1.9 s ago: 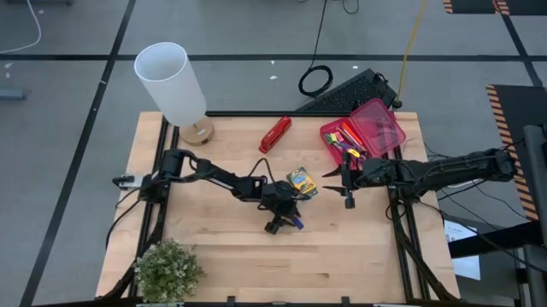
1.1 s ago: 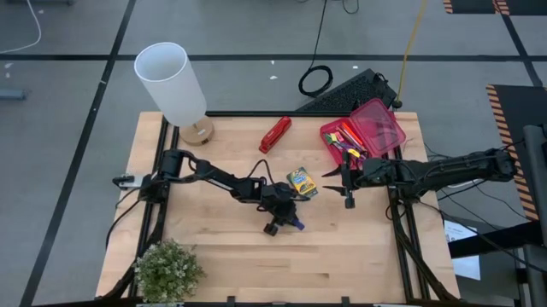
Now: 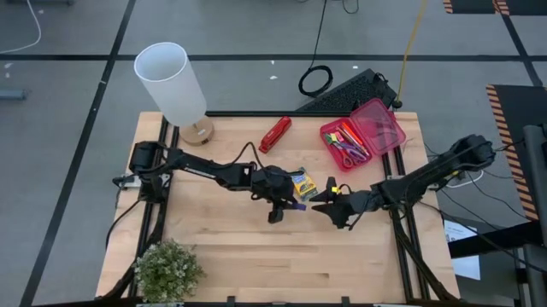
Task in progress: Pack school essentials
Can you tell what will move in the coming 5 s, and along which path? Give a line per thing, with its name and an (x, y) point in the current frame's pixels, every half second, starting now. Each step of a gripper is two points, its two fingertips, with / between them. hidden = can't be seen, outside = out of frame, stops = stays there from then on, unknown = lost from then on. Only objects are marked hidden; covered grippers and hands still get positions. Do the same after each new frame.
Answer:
blue-purple marker: (295, 206) (297, 206) (297, 206) (305, 190) (312, 174) (320, 158) (337, 137) (343, 133) (342, 136) stops
robot's left gripper: (297, 203)/(296, 209) (300, 203)/(300, 208) (300, 204)/(299, 209) (300, 202)/(300, 210) (286, 191)/(287, 203) stops
robot's right gripper: (312, 207)/(310, 200) (306, 210)/(304, 203) (305, 208)/(305, 206) (305, 207)/(305, 206) (308, 195)/(308, 194) (319, 158)/(319, 157) (336, 132)/(336, 131) (339, 130)/(339, 128) (340, 133)/(340, 132) (338, 135)/(338, 129) (339, 131)/(340, 124)

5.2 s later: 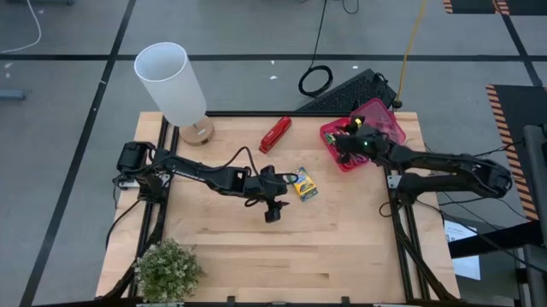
robot's left gripper: (287, 190)/(289, 203) (284, 188)/(285, 201) (284, 188)/(286, 201) (282, 205)/(284, 219) stops
robot's right gripper: (333, 133)/(335, 126) (319, 158)/(322, 150) (313, 189)/(321, 173) (308, 200)/(319, 181) (307, 194)/(320, 177) (300, 195)/(314, 180) (299, 188)/(315, 176) (297, 190)/(312, 179) (296, 193)/(311, 180) (298, 191)/(313, 179) (299, 188)/(314, 175)

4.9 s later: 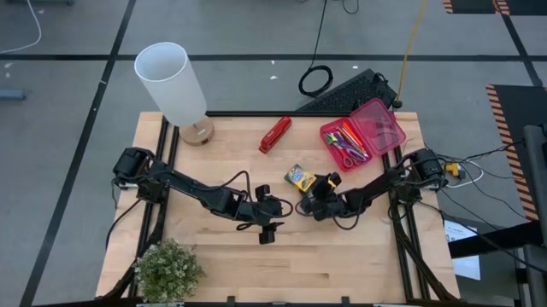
yellow crayon box: (302, 180) (301, 180) (300, 180) (303, 175) (310, 163) (318, 150) (341, 136) (344, 138) stops
robot's left gripper: (283, 209)/(284, 223) (283, 208)/(284, 222) (283, 208)/(284, 222) (283, 208)/(284, 222) (283, 208)/(284, 222) (283, 208)/(284, 222) (284, 201)/(286, 215) (286, 192)/(288, 206) (288, 182)/(290, 195) (287, 176)/(289, 188) (287, 172)/(289, 185)
robot's right gripper: (299, 189)/(314, 175) (299, 190)/(313, 176) (299, 190)/(312, 176) (299, 190)/(311, 178) (298, 187)/(309, 174) (315, 161)/(329, 150) (337, 145)/(352, 138) (339, 148)/(355, 141) (337, 147)/(355, 138) (340, 160)/(353, 151) (350, 157)/(351, 156)

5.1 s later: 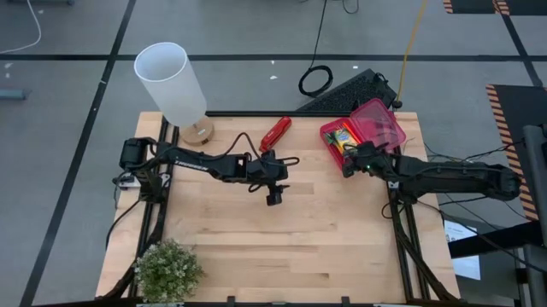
robot's left gripper: (287, 173)/(289, 185) (287, 173)/(289, 185) (287, 173)/(289, 185) (287, 173)/(289, 185) (287, 170)/(289, 183) (279, 169)/(283, 183) (267, 169)/(269, 177) (268, 167)/(268, 168) (266, 171)/(266, 171) (250, 179)/(250, 179) (233, 180)/(233, 180)
robot's right gripper: (350, 155)/(350, 155) (347, 152)/(348, 152) (344, 147)/(345, 147) (342, 144)/(343, 144) (341, 153)/(342, 152) (340, 154)/(340, 154) (337, 164)/(337, 164) (338, 168)/(338, 168) (340, 173)/(340, 173) stops

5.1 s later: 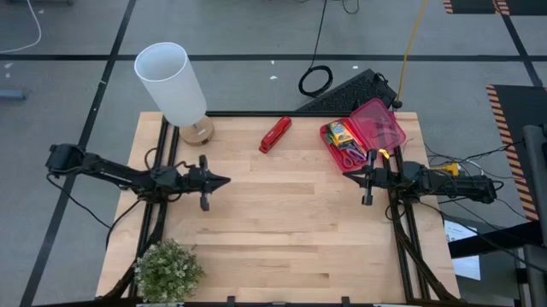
robot's left gripper: (231, 181)/(231, 181) (230, 180)/(230, 181) (231, 182)/(231, 182) (231, 184)/(231, 184) (230, 185)/(230, 185) (224, 186)/(224, 186) (216, 186)/(216, 186) (215, 181)/(215, 181) stops
robot's right gripper: (343, 174)/(343, 174) (342, 181)/(342, 181) (343, 188)/(343, 188) (342, 186)/(342, 186) (342, 182)/(342, 182) stops

